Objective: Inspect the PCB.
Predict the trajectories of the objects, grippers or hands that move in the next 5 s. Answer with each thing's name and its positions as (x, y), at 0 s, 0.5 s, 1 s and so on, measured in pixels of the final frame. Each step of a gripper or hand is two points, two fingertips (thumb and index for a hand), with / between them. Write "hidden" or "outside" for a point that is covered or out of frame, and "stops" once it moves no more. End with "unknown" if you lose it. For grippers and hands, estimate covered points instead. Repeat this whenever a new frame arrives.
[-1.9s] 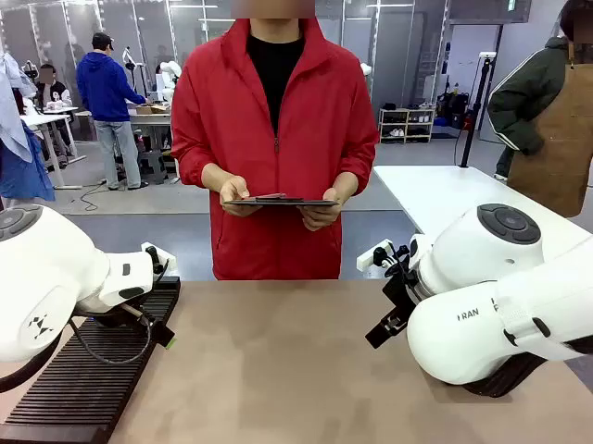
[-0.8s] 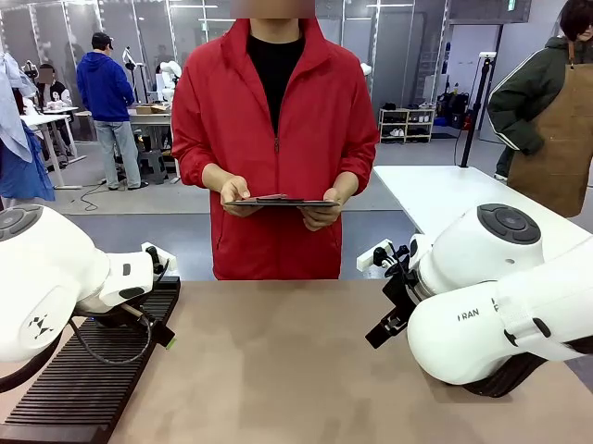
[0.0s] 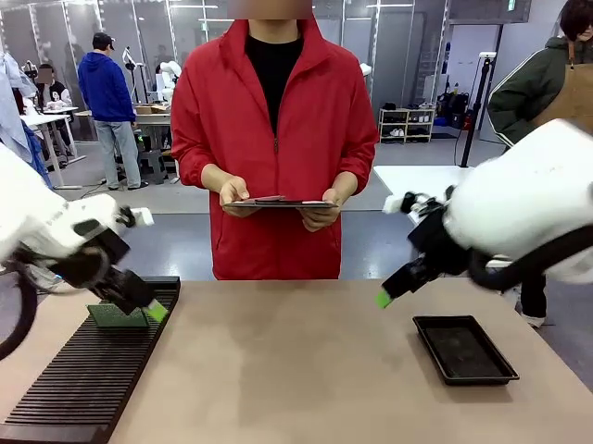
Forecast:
robot's left gripper: (158, 315)/(133, 308) (65, 283)/(69, 301) outside outside outside outside (47, 294)/(31, 276) (62, 300)/(48, 280) (64, 305)/(55, 278) (68, 321)/(77, 282) (72, 315)/(85, 278)
robot's right gripper: (409, 288)/(381, 298) (467, 300)/(462, 281) (558, 321)/(567, 291) (586, 328)/outside stops

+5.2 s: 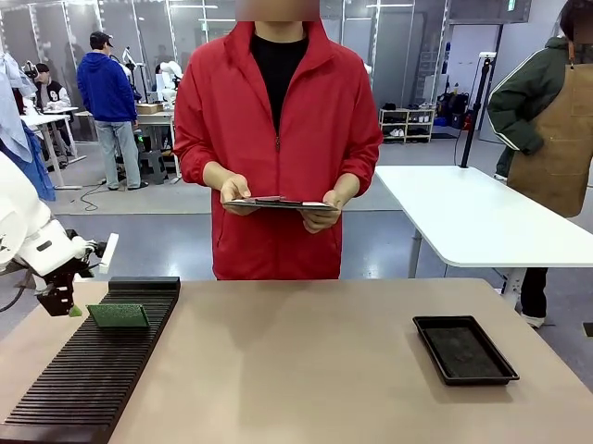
green circuit board: (119, 315) (119, 315) (119, 315) (118, 315) (118, 314) (105, 277) (87, 271) (89, 270) (102, 266) (132, 247) (163, 229)
robot's left gripper: (76, 313)/(89, 277) (86, 318)/(99, 283) (92, 311)/(95, 300) (94, 317)/(96, 310) (91, 315)/(91, 314) (77, 289)/(77, 288) (62, 291)/(62, 291) (70, 294)/(70, 294) (83, 294)/(83, 294) (135, 256)/(135, 257) (155, 237)/(155, 239)

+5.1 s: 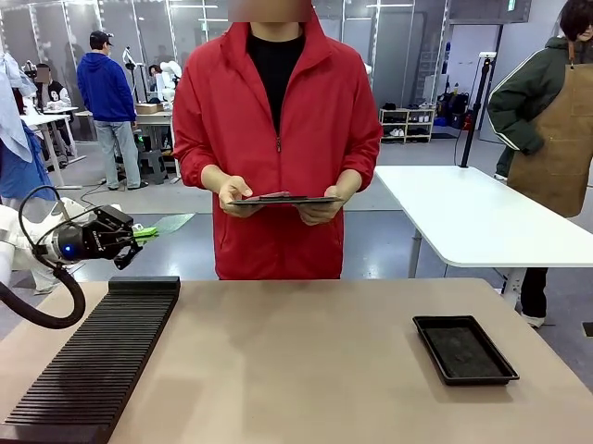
green circuit board: (170, 225) (170, 225) (170, 225) (170, 225) (170, 225) (169, 226) (173, 221) (178, 215) (195, 202) (248, 156) (268, 156)
clipboard with paper: (285, 200) (281, 203) (283, 202) (294, 206) (296, 205) (307, 204) (302, 207) (294, 212) (287, 216) (284, 211) (284, 209)
red pen: (269, 195) (265, 198) (267, 196) (275, 203) (281, 203) (287, 201) (282, 206) (275, 212) (269, 216) (267, 211) (269, 208)
hand on the left: (249, 193)/(262, 206) (247, 194)/(257, 209) (247, 194)/(258, 208) (191, 213)/(228, 217) (155, 221)/(189, 227) (167, 217)/(184, 227) (174, 212)/(188, 223) (180, 206)/(194, 218) (193, 191)/(205, 204) (232, 144)/(236, 154) (250, 148)/(256, 158)
hand on the right: (326, 194)/(297, 206) (310, 194)/(296, 209) (307, 195)/(298, 207) (317, 197)/(313, 212) (326, 196)/(324, 213) (325, 192)/(323, 209) (321, 195)/(322, 211) (317, 200)/(321, 215) (314, 203)/(320, 219) (314, 200)/(318, 219) (316, 198)/(318, 218)
robot's left gripper: (156, 235)/(156, 237) (156, 236)/(156, 237) (156, 236)/(156, 237) (156, 236)/(156, 237) (156, 236)/(156, 237) (156, 236)/(156, 237) (155, 233)/(157, 240) (146, 219)/(157, 254) (145, 219)/(157, 259) stops

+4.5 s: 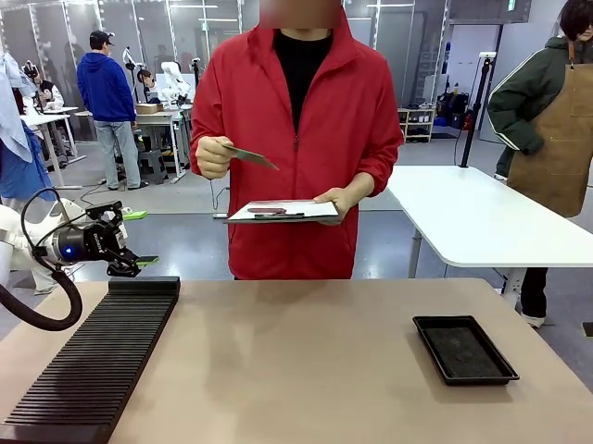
green circuit board: (248, 156) (268, 156) (286, 164) (297, 160) (297, 156) (297, 161) (305, 160) (328, 164) (357, 175) (365, 191) (359, 210)
clipboard with paper: (284, 211) (284, 209) (286, 210) (289, 211) (289, 209) (290, 210) (299, 213) (309, 215) (319, 215) (322, 216) (322, 218)
red pen: (267, 211) (269, 208) (269, 211) (271, 211) (271, 210) (273, 211) (282, 214) (292, 215) (302, 214) (305, 214) (305, 217)
hand on the left: (232, 144)/(236, 154) (250, 148)/(256, 158) (266, 153)/(274, 164) (279, 150)/(284, 159) (280, 148)/(284, 156) (278, 151)/(284, 157) (282, 152)/(290, 160) (304, 160)/(311, 169) (335, 173)/(339, 182) (347, 187)/(345, 199) (346, 200)/(337, 218)
hand on the right: (314, 200)/(318, 219) (316, 198)/(318, 218) (317, 199)/(320, 218) (319, 199)/(324, 217) (320, 198)/(325, 216) (322, 198)/(327, 216) (327, 201)/(333, 218) (333, 202)/(336, 221) (337, 204)/(334, 223) (342, 203)/(336, 225) (347, 202)/(341, 228)
robot's left gripper: (146, 219)/(158, 259) (146, 220)/(158, 260) (146, 220)/(158, 260) (138, 222)/(150, 263) (23, 253)/(43, 300) outside outside stops
robot's right gripper: (586, 330)/outside (586, 330)/outside (586, 330)/outside (586, 330)/outside (586, 331)/outside (586, 331)/outside (586, 331)/outside (586, 331)/outside (586, 331)/outside (586, 331)/outside (561, 314)/(578, 281)

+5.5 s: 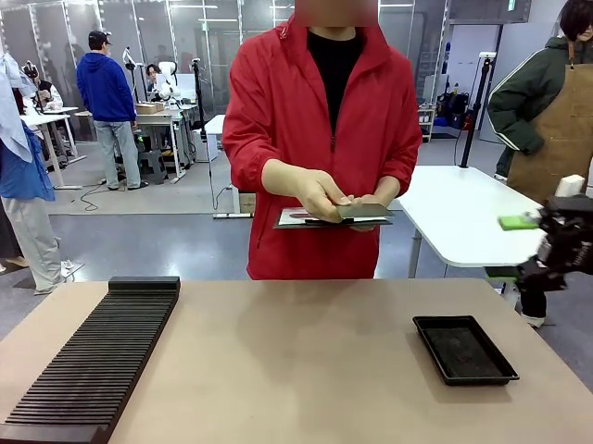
green circuit board: (364, 211) (369, 212) (375, 214) stops
red pen: (312, 216) (314, 216) (315, 217) (317, 217) (317, 217) (318, 216) (318, 216) (316, 218) (313, 221) (310, 224) (303, 224)
hand on the left: (349, 202)/(341, 220) (353, 203)/(345, 221) (357, 204)/(350, 221) (361, 205)/(354, 222) (362, 203)/(354, 221) (362, 201)/(354, 220) (362, 200)/(354, 220) (357, 198)/(353, 222) (345, 191)/(350, 226) (333, 184)/(347, 231) (320, 181)/(340, 233)
hand on the right: (354, 202)/(351, 228) (356, 202)/(353, 228) (358, 202)/(355, 229) (359, 203)/(357, 229) (361, 201)/(357, 229) (363, 200)/(357, 229) (364, 200)/(357, 229) (361, 202)/(355, 229) (355, 205)/(352, 229) (348, 207)/(349, 229) (339, 208)/(342, 228)
robot's right gripper: (485, 271)/(498, 224) (421, 248)/(425, 196) (386, 244)/(386, 193) (369, 235)/(369, 206) (367, 220)/(367, 217) stops

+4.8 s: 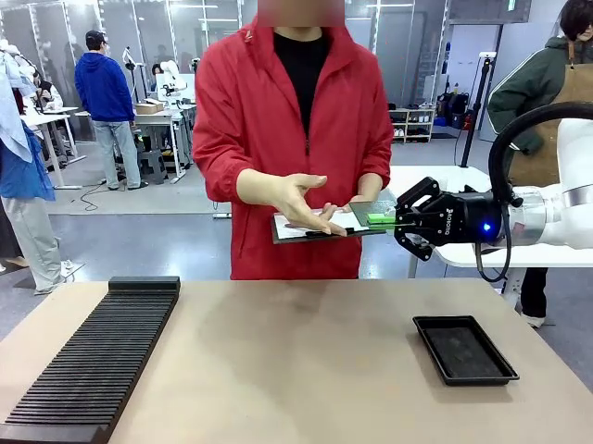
green circuit board: (377, 214) (377, 214) (387, 224) (414, 255) (440, 289) (456, 312) (456, 323) (451, 332) (453, 340) (456, 347) (457, 352)
clipboard with paper: (326, 225) (317, 223) (316, 222) (313, 218) (307, 213) (309, 208) (309, 210) (298, 210) (296, 212) (293, 214) (292, 215)
red pen: (308, 226) (299, 223) (299, 223) (298, 219) (294, 201) (302, 170) (300, 179) (305, 177) (294, 178) (283, 180) (277, 180)
hand on the left: (326, 179)/(346, 233) (309, 178)/(329, 225) (288, 178)/(302, 207) (285, 197)/(285, 204) (303, 199)/(297, 204) (309, 171)/(309, 179) (307, 183)/(307, 192) (310, 181)/(310, 190) (300, 183)/(299, 191) (290, 184)/(288, 192) (284, 185)/(282, 192)
hand on the right: (344, 209)/(347, 228) (337, 209)/(339, 227) (338, 209)/(343, 226) (338, 207)/(345, 225) (335, 202)/(339, 221) (337, 198)/(338, 216) (332, 198)/(333, 216) (321, 198)/(322, 216) (318, 199)/(320, 219) (315, 200)/(317, 221) (313, 201)/(316, 222)
robot's right gripper: (368, 222)/(368, 221) (368, 222)/(368, 221) (372, 227)/(372, 225) (408, 273)/(407, 272) (436, 308)/(435, 307) (449, 330)/(448, 329) (452, 341)/(451, 341) (447, 351)/(447, 350) (459, 358)/(439, 343) (468, 351)/(444, 333) (498, 338)/(460, 314)

